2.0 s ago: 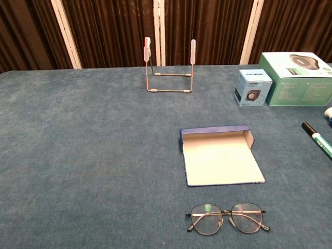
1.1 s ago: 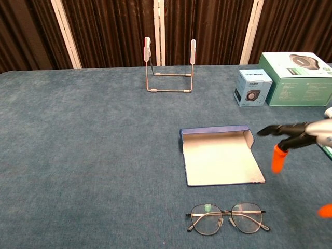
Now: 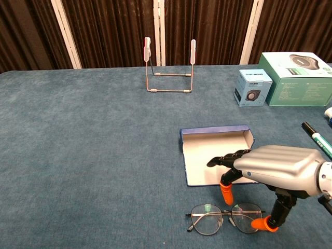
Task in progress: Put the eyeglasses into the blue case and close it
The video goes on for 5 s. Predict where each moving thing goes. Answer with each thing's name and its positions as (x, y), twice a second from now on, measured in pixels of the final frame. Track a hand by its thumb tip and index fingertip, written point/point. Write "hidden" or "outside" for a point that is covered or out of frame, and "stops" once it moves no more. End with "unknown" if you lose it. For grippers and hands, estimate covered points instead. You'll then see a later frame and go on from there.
thin-framed eyeglasses: (228, 218) (228, 218) (229, 220) (227, 218) (219, 193) (215, 158) (211, 143) (210, 148) (212, 150) (213, 150) (220, 145)
right robot hand: (253, 224)/(230, 204) (248, 228)/(228, 210) (242, 228)/(232, 216) (237, 215)/(232, 210) (229, 188)/(226, 185) (223, 155)/(221, 152) (218, 142)/(215, 135) (217, 151)/(200, 122) (209, 158)/(182, 113) (196, 159)/(172, 116) (201, 148)/(180, 107)

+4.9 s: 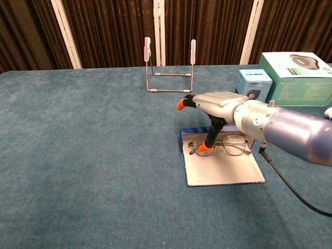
thin-framed eyeglasses: (219, 146) (220, 144) (220, 143) (223, 139) (225, 136) (225, 136) (218, 137) stops
blue glasses case: (220, 155) (220, 155) (220, 155) (225, 152) (227, 150) stops
right robot hand: (199, 149)/(178, 109) (208, 142)/(186, 101) (225, 148)/(202, 108) (232, 139)/(207, 98) (247, 136)/(220, 96) (261, 144)/(233, 103) (243, 138)/(217, 97) (246, 143)/(217, 98) (268, 177)/(224, 133) (257, 177)/(219, 137) (253, 174)/(216, 137)

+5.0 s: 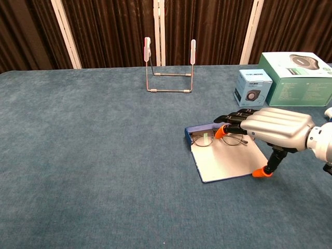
thin-framed eyeglasses: (218, 137) (218, 137) (217, 137) (214, 136) (210, 133) (218, 153) (234, 167) (237, 181) hidden hidden hidden
blue glasses case: (227, 150) (227, 150) (226, 149) (224, 147) (216, 136) (223, 151) (237, 166) (238, 179) (234, 184) stops
right robot hand: (253, 174)/(216, 137) (252, 176)/(216, 141) (250, 177)/(217, 147) (245, 173)/(221, 153) (234, 150)/(218, 145) (236, 148)/(227, 147) (254, 156)/(244, 155) (250, 165)/(240, 166) (244, 172)/(212, 146) (253, 186)/(196, 136) (260, 199)/(209, 166)

